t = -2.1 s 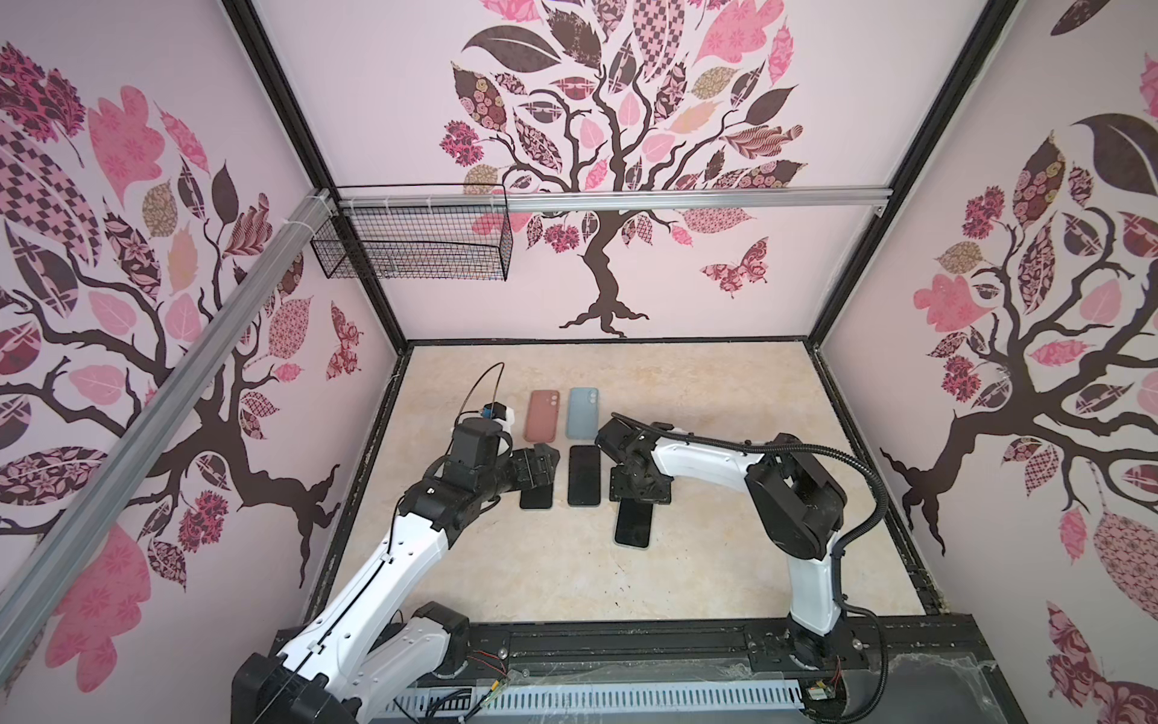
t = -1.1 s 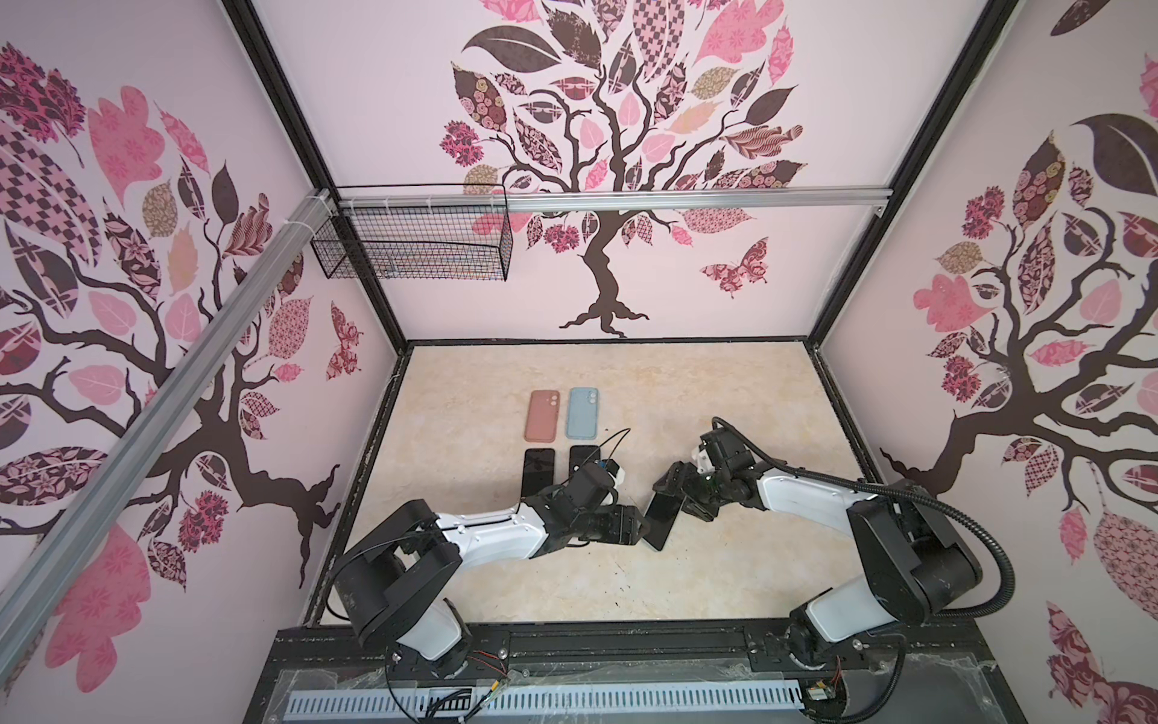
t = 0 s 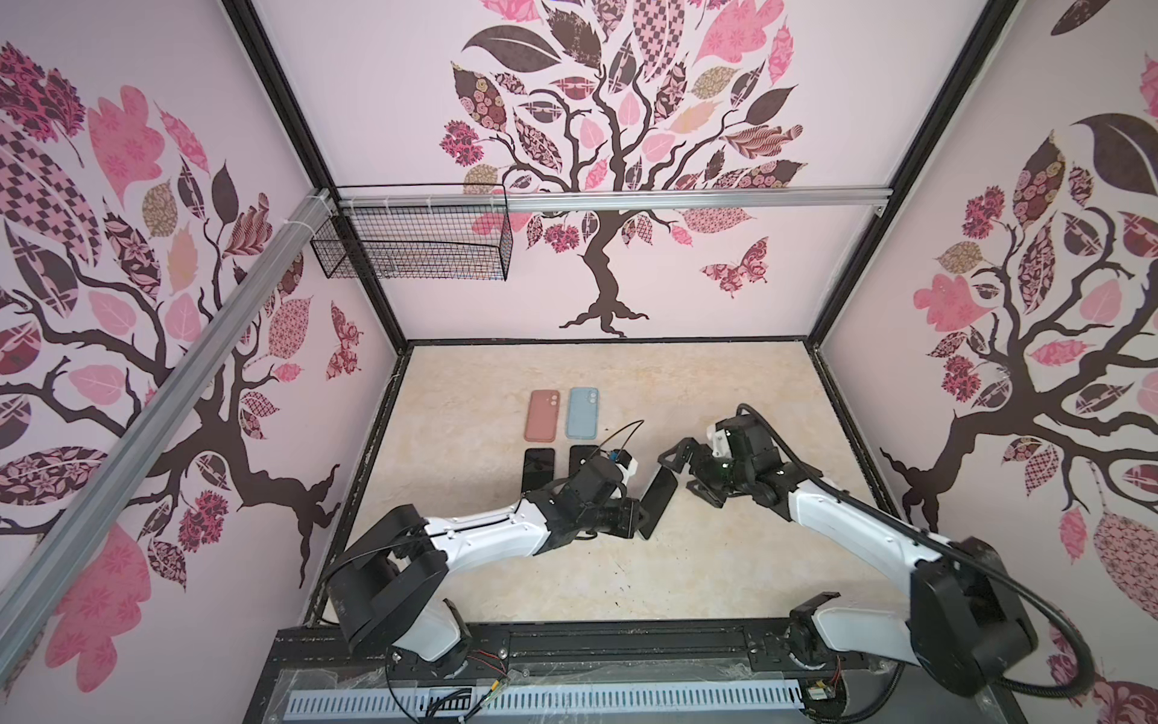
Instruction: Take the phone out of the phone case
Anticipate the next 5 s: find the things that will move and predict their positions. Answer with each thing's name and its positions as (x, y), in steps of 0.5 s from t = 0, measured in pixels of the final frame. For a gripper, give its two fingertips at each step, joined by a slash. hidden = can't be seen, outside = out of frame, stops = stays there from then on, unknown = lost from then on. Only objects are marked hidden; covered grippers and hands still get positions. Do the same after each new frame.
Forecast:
black smartphone: (657, 501) (640, 434) (640, 438) (650, 465) (653, 470) (653, 473) (651, 475) (647, 473) (643, 464) (639, 456) (636, 435)
light blue phone case: (657, 501) (639, 434) (640, 436) (649, 463) (652, 468) (653, 471) (650, 472) (645, 471) (642, 463) (638, 454) (636, 434)
robot's left gripper: (644, 516)/(647, 517) (627, 456)/(630, 457) (619, 457)/(621, 460) (621, 480)/(622, 485) (625, 478)/(625, 483) (625, 479)/(626, 484) (624, 481)/(625, 485) (618, 477)/(619, 482) (612, 475)/(612, 479) (610, 469)/(610, 474) (605, 445)/(607, 449)
robot's right gripper: (660, 459)/(687, 485) (681, 417)/(711, 420) (674, 424)/(688, 402) (671, 436)/(667, 419) (660, 444)/(656, 433) (655, 441)/(653, 436) (652, 442)/(651, 439) (649, 445)/(648, 443) (645, 444)/(644, 443) (645, 427)/(645, 427) (687, 403)/(708, 398)

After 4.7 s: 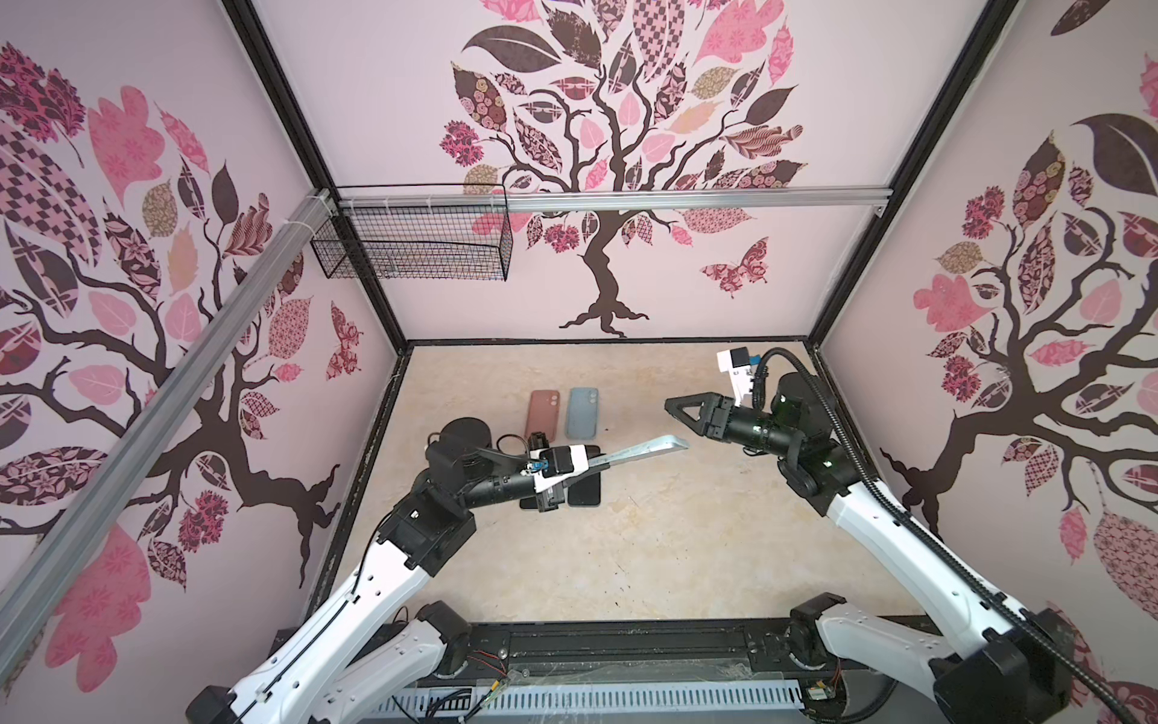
black smartphone: (637, 453) (636, 419) (644, 400) (659, 404) (665, 407) (665, 402) (668, 404) (669, 404) (669, 404) (672, 411) (674, 418)
light blue phone case: (637, 451) (636, 419) (644, 400) (659, 404) (665, 407) (665, 402) (668, 404) (669, 404) (669, 404) (672, 409) (675, 415)
robot's left gripper: (608, 459)/(609, 464) (609, 433)/(611, 437) (623, 417)/(625, 419) (641, 434)/(641, 437) (643, 432)/(644, 435) (644, 428)/(645, 431) (648, 429)/(649, 432) (649, 430)/(650, 433) (649, 430)/(650, 433) (623, 410)/(644, 446) (613, 402)/(633, 451)
robot's right gripper: (665, 404)/(673, 407) (693, 417)/(718, 404) (675, 445)/(680, 419) (661, 448)/(656, 421) (662, 449)/(656, 426) (654, 452)/(650, 436) (653, 448)/(650, 436) (655, 441)/(653, 431) (655, 439)/(653, 435) (656, 441)/(656, 436) (670, 437)/(672, 431)

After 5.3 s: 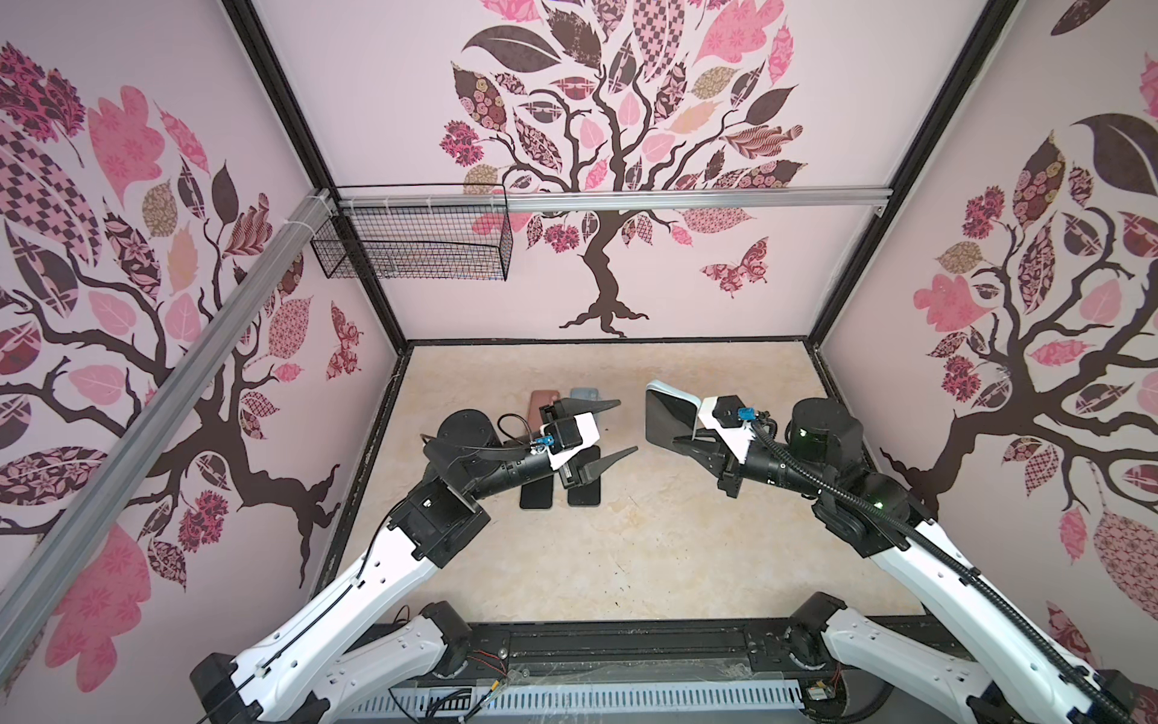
black smartphone: (675, 422) (664, 434) (662, 438) (662, 438) (640, 454) (654, 445) (655, 442) (655, 442) (654, 447) (652, 456) (653, 466)
light blue phone case: (677, 418) (666, 431) (664, 434) (664, 434) (642, 451) (656, 442) (657, 438) (657, 438) (656, 441) (655, 449) (657, 457)
robot's left gripper: (621, 404)/(636, 447) (627, 411)/(639, 449) (629, 412)/(640, 449) (632, 412)/(643, 450) (638, 421)/(645, 453) (622, 415)/(635, 455) (619, 410)/(631, 442) (627, 418)/(635, 444) (629, 422)/(637, 448) (636, 428)/(642, 453) (646, 449)/(647, 472)
robot's right gripper: (673, 443)/(676, 437) (668, 452)/(670, 446) (665, 457)/(667, 450) (664, 458)/(666, 451) (650, 470)/(652, 463) (659, 466)/(661, 459) (660, 460)/(662, 453) (659, 461)/(662, 455) (658, 467)/(661, 461) (656, 475)/(658, 469) (660, 486)/(661, 479)

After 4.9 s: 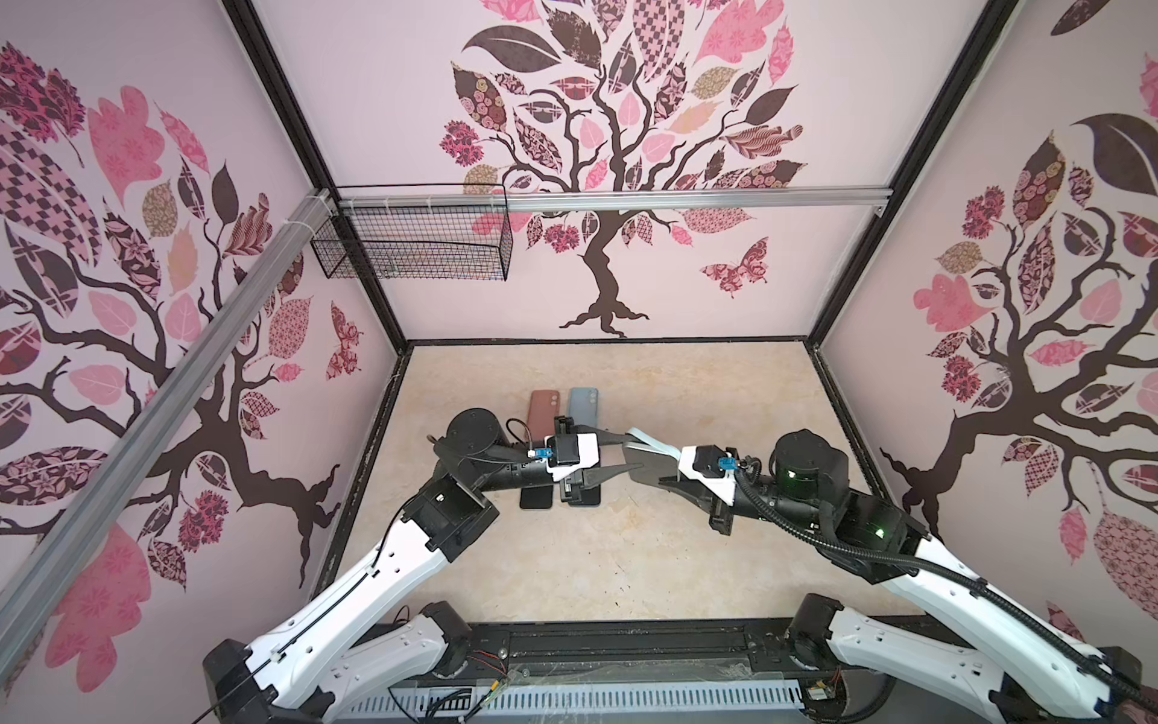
black smartphone: (653, 465) (652, 470) (651, 469) (651, 477) (633, 483) (625, 488) (624, 489) (624, 489) (625, 488) (627, 484) (627, 469)
light blue phone case: (657, 456) (657, 459) (657, 458) (657, 470) (637, 477) (629, 484) (628, 485) (628, 485) (636, 478) (664, 458) (681, 459)
robot's left gripper: (643, 444)/(645, 467) (651, 453)/(650, 477) (652, 460)/(651, 482) (652, 475)/(652, 480) (636, 483)/(636, 487) (637, 492)/(636, 495) (637, 493)/(637, 497) (634, 492)/(634, 496) (634, 490)/(634, 493) (633, 482)/(633, 486) (634, 451)/(635, 453)
robot's right gripper: (659, 483)/(660, 476) (653, 491)/(654, 484) (650, 489)/(651, 482) (657, 494)/(658, 487) (686, 471)/(701, 436) (640, 486)/(647, 454) (634, 482)/(642, 457) (638, 480)/(645, 460) (640, 475)/(642, 470) (681, 439)/(685, 438) (701, 441)/(705, 441)

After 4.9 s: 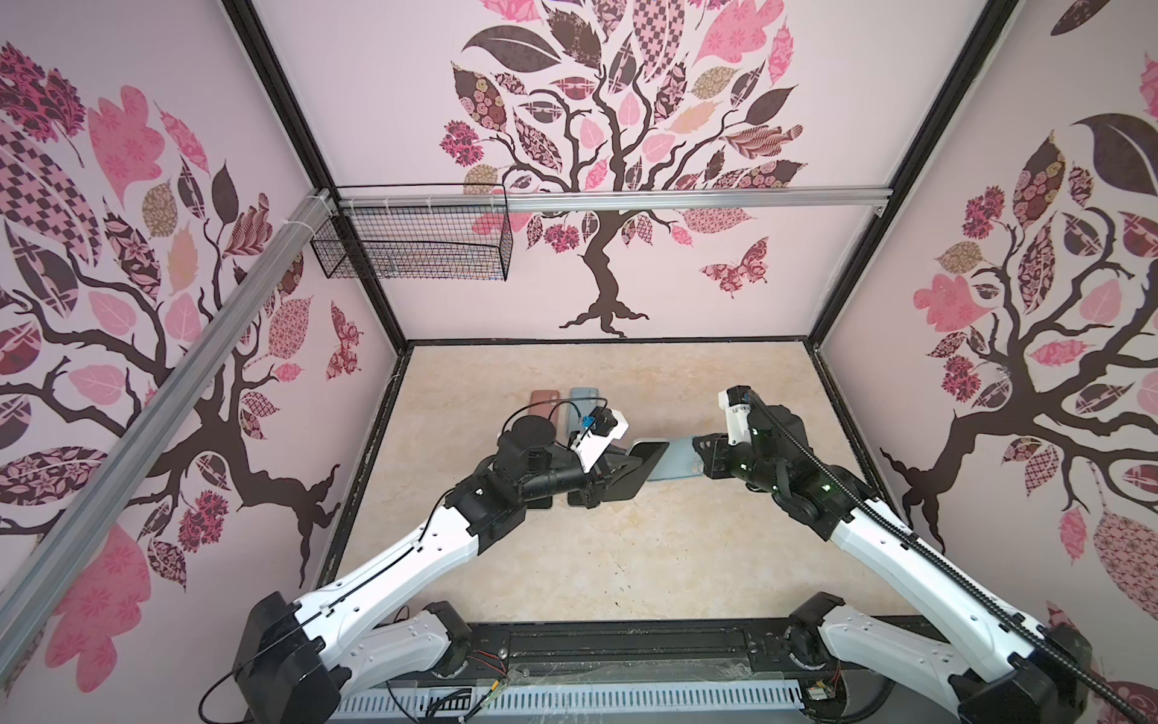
light blue phone case: (673, 460) (713, 458) (698, 463) (692, 465) (686, 467) (678, 469) (680, 467) (683, 463) (687, 460) (695, 442) (686, 444)
robot's left gripper: (638, 457)/(640, 459) (618, 444)/(620, 444) (628, 443)/(631, 443) (628, 450)/(630, 449) (630, 453)/(632, 452) (625, 454)/(633, 450) (620, 458)/(633, 452) (618, 464)/(631, 458) (618, 468)/(631, 462) (611, 450)/(628, 446) (608, 412)/(628, 422)
robot's right gripper: (695, 441)/(699, 441) (736, 445)/(739, 446) (727, 452)/(730, 454) (717, 451)/(720, 453) (711, 454)/(714, 457) (706, 457)/(708, 460) (707, 454)/(710, 456) (709, 452)/(712, 454) (711, 452)/(714, 454) (728, 435)/(731, 437) (695, 438)/(697, 438)

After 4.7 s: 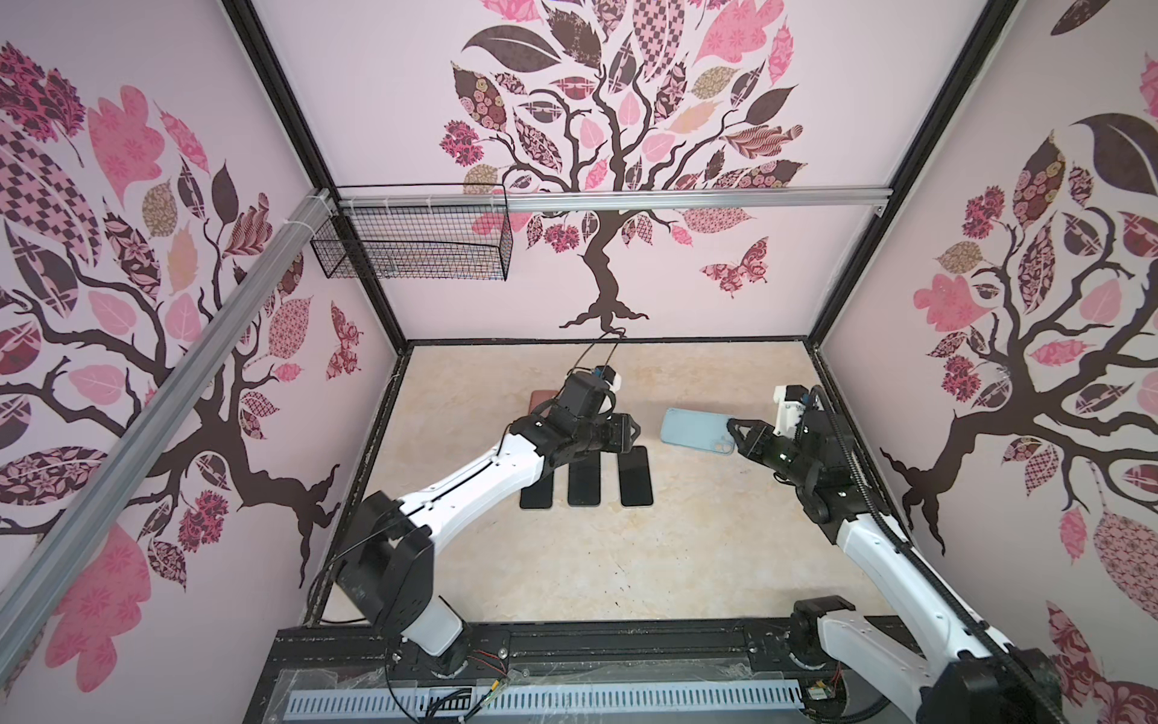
light blue phone case: (698, 431) (678, 453) (658, 476) (648, 469) (645, 442) (646, 436) (646, 437) (646, 438) (651, 444) (657, 446) (653, 425)
robot's left gripper: (620, 428)/(638, 429) (607, 425)/(626, 440) (616, 462)/(628, 476) (623, 473)/(624, 473) (614, 447)/(614, 447) (620, 450)/(620, 450) (622, 448)/(622, 448) (626, 449)/(627, 449) (619, 448)/(640, 453) (594, 442)/(638, 445) (587, 434)/(625, 428)
robot's right gripper: (729, 423)/(732, 424) (679, 447)/(681, 447) (673, 458)/(675, 457) (673, 457)/(675, 456) (685, 440)/(702, 444) (674, 438)/(689, 443) (656, 441)/(668, 444) (659, 441)/(661, 442) (663, 444)/(663, 444) (690, 459)/(691, 459) (672, 425)/(673, 426)

